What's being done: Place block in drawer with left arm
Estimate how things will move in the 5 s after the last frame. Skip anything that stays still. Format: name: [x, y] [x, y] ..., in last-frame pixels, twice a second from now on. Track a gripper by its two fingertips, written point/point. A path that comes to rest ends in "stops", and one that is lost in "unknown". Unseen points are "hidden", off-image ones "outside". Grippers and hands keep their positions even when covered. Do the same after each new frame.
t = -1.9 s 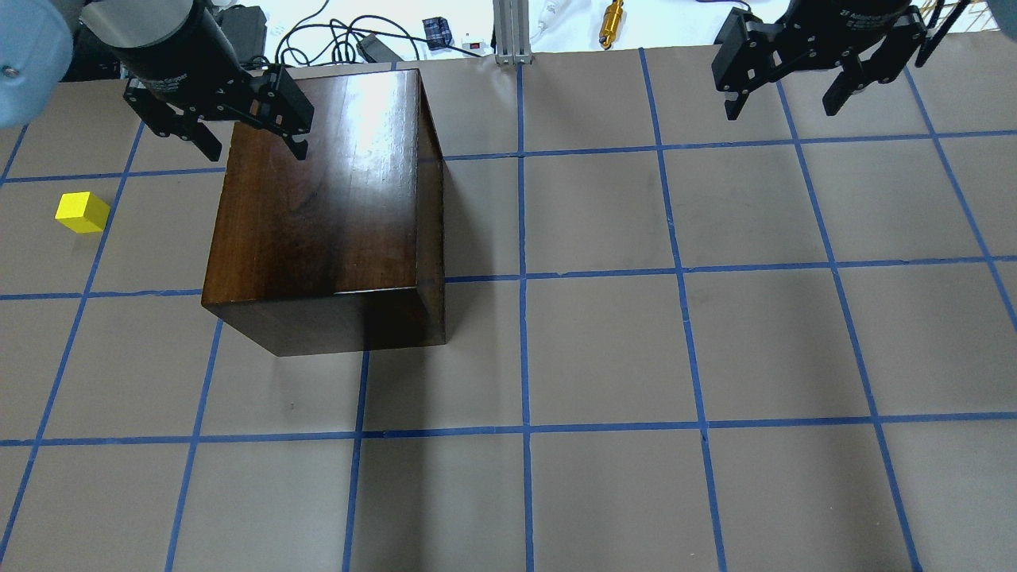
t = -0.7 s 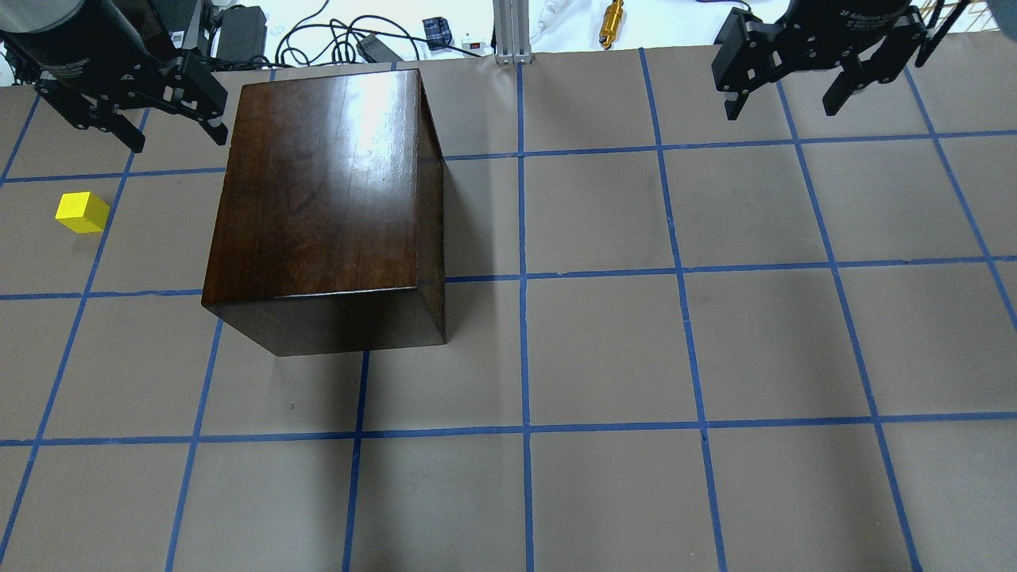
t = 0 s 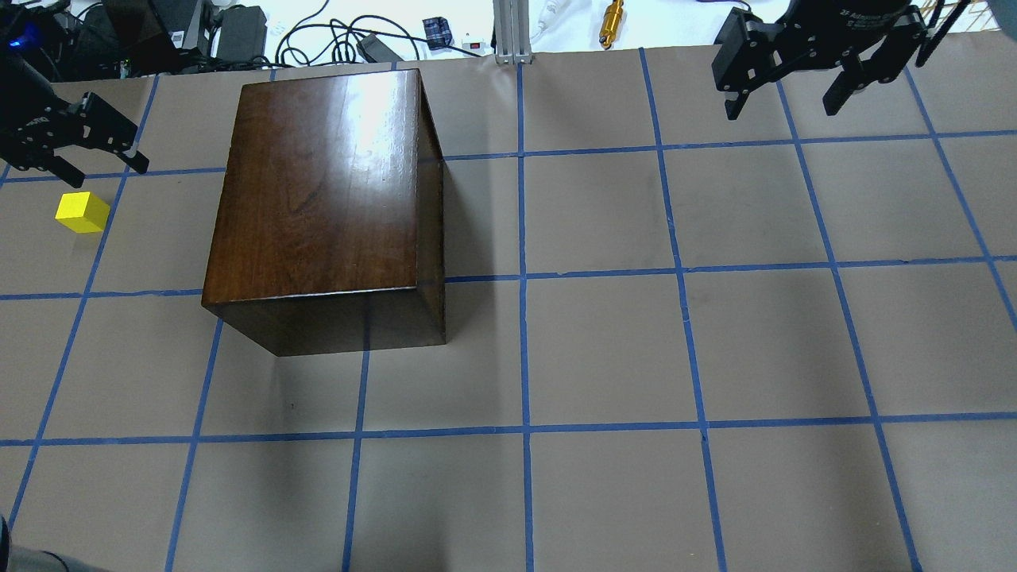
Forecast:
robot's left gripper: [83, 181]/[144, 169] [115, 209]/[163, 193] [155, 222]/[200, 210] [170, 229]/[216, 215] [179, 227]/[223, 212] [183, 230]/[227, 214] [188, 230]/[231, 214] [195, 231]/[238, 215] [194, 228]/[236, 215] [188, 227]/[230, 215] [171, 227]/[212, 216]

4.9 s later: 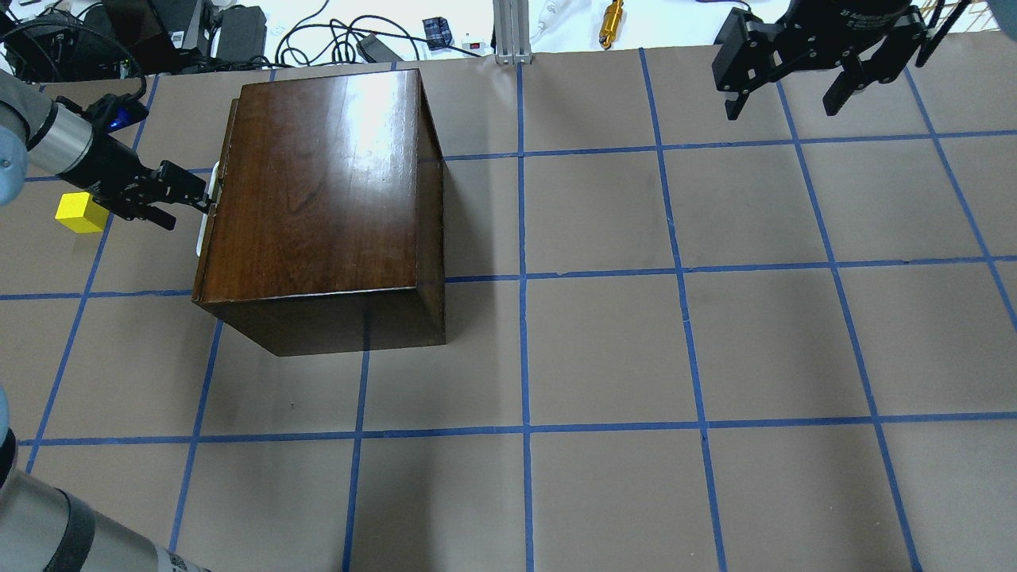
wooden drawer with pale interior: [294, 211] [275, 213] [257, 215] [253, 215] [248, 216] stops
robot's left gripper: [178, 226]/[219, 215] [156, 231]/[197, 219] [138, 235]/[178, 222] [124, 239]/[164, 225] [108, 226]/[149, 212] [47, 197]/[95, 188] [2, 173]/[48, 191] [15, 172]/[41, 206] [55, 179]/[57, 220] [82, 173]/[75, 216] [82, 179]/[74, 222]

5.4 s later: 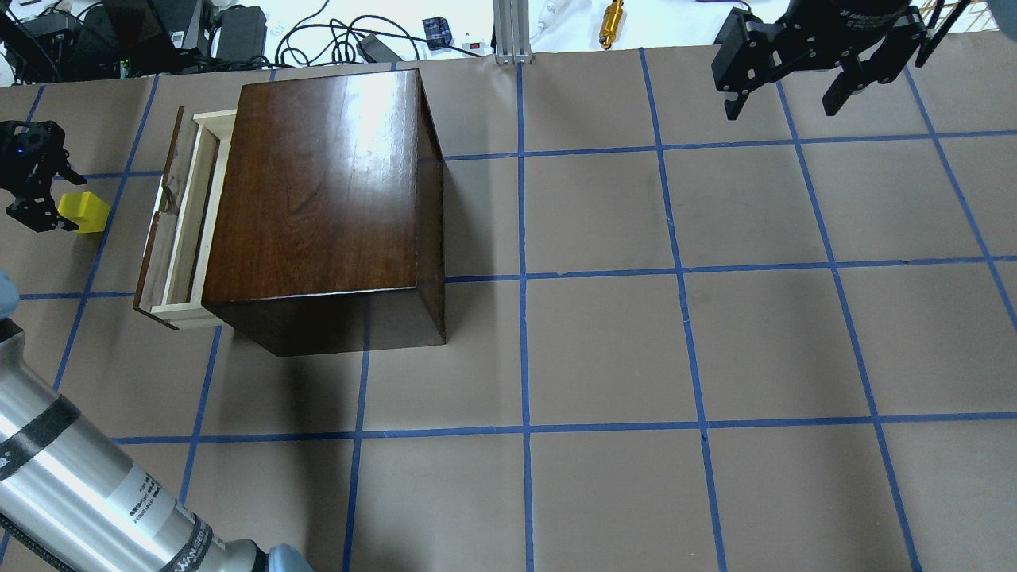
yellow block: [83, 211] [83, 211] [84, 211] [78, 206] [65, 195] [52, 184] [50, 163] [79, 147] [137, 169] [174, 181] [184, 181]
robot's left gripper: [83, 185]/[75, 227] [90, 191]/[81, 233] [94, 196]/[85, 237] [94, 206]/[88, 230] [91, 203]/[85, 228] [71, 187]/[65, 213] [54, 160]/[45, 188] [90, 136]/[78, 166] [156, 170]/[149, 201] [183, 177]/[175, 208] [194, 177]/[187, 207]

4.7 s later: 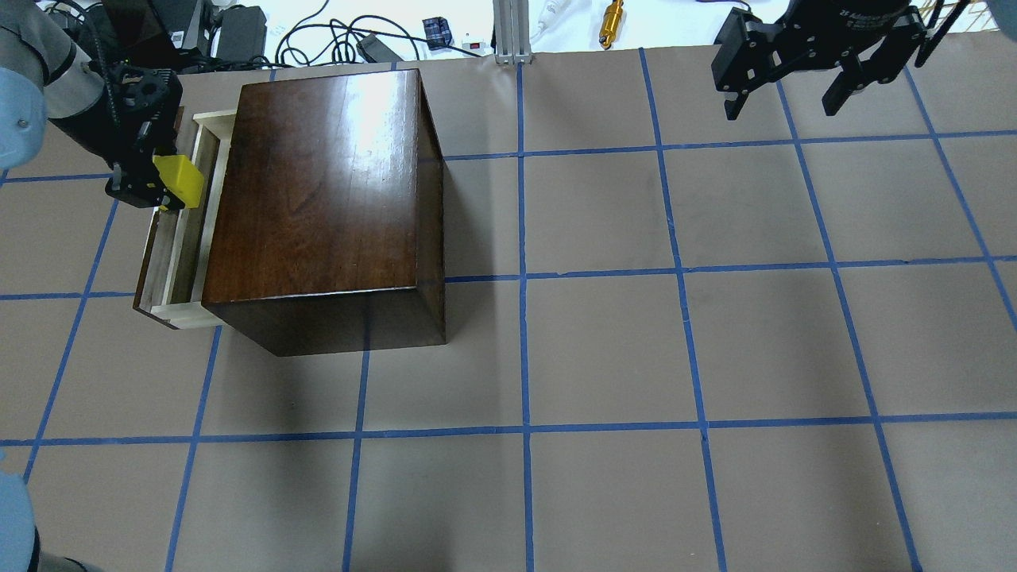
yellow block: [178, 181] [189, 182] [196, 189] [207, 204] stops
robot's left gripper: [187, 177]/[179, 208] [199, 178]/[193, 208] [208, 184]/[202, 215] [216, 175]/[208, 222] [189, 152]/[181, 203] [200, 123]/[208, 177] [241, 123]/[276, 169] [246, 132]/[300, 165] [220, 142]/[293, 157] [226, 149]/[306, 148] [230, 150]/[311, 147]

